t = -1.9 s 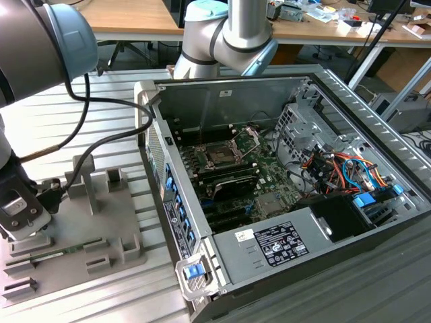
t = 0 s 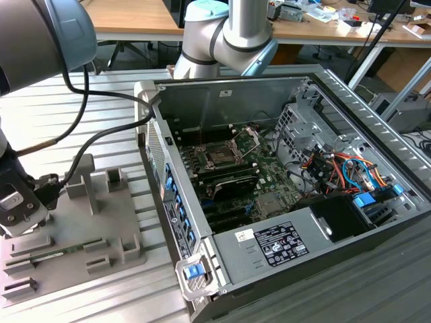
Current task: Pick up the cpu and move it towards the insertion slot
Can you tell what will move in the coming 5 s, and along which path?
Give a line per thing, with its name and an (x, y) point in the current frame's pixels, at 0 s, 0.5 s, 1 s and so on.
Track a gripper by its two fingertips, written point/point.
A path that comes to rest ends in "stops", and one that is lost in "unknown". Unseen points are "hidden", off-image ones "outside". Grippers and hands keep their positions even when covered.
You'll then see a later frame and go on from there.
cpu chip: (24, 227) (23, 226) (23, 225) (22, 224) (21, 224) (20, 223) (20, 222) (19, 221) stops
gripper: (52, 229)/(22, 236) (52, 228)/(22, 236) (52, 227)/(21, 235) (51, 226)/(21, 234) (51, 226)/(20, 234) (50, 225)/(19, 233) (50, 224)/(19, 232) (49, 223)/(18, 231) stops

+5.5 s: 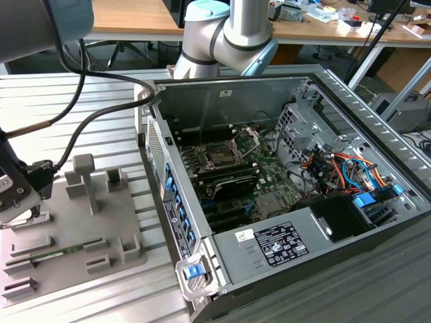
cpu chip: (17, 218) (16, 217) (15, 216) (15, 215) (14, 214) (13, 213) (12, 212) (12, 211) (11, 210) stops
gripper: (47, 220)/(16, 228) (47, 219)/(15, 227) (46, 218)/(14, 226) (46, 217)/(13, 225) (45, 216)/(12, 224) (44, 215)/(12, 223) (44, 214)/(11, 222) (43, 213)/(10, 221) (43, 212)/(9, 220) stops

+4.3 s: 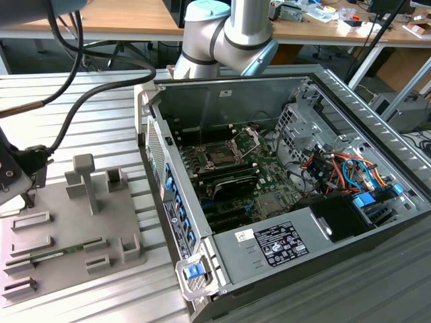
cpu chip: (10, 209) (9, 208) (9, 207) (8, 206) (7, 205) (6, 204) (6, 203) (5, 202) (4, 200) stops
gripper: (42, 212)/(9, 220) (42, 210)/(8, 219) (41, 209)/(7, 217) (40, 208)/(6, 216) (40, 207)/(5, 215) (39, 207)/(5, 215) (39, 206)/(4, 214) (38, 205)/(3, 213) (38, 204)/(3, 212) stops

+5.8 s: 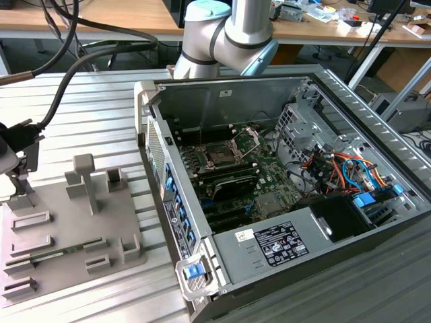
cpu chip: (3, 196) (2, 195) (2, 193) (2, 191) (1, 189) (1, 188) (1, 187) (1, 186) (1, 185) (1, 183) (1, 181)
gripper: (35, 200)/outside (35, 199)/outside (34, 197)/outside (33, 197)/outside (33, 195)/outside (31, 192)/outside (30, 191)/outside (30, 190)/outside (29, 189)/outside stops

